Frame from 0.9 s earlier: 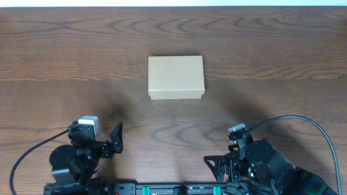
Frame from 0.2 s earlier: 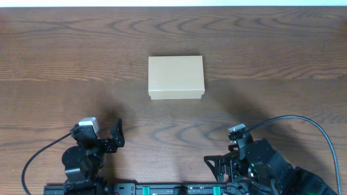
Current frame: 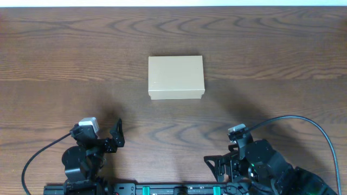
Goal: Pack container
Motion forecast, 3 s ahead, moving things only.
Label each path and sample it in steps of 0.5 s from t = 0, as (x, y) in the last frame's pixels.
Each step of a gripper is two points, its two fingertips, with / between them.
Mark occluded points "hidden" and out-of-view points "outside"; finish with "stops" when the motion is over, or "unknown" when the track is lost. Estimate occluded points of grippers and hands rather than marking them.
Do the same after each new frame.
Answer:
robot's right gripper: (205, 159)/(228, 149) (205, 159)/(228, 149) (209, 141)/(234, 126) (214, 141)/(238, 127) stops

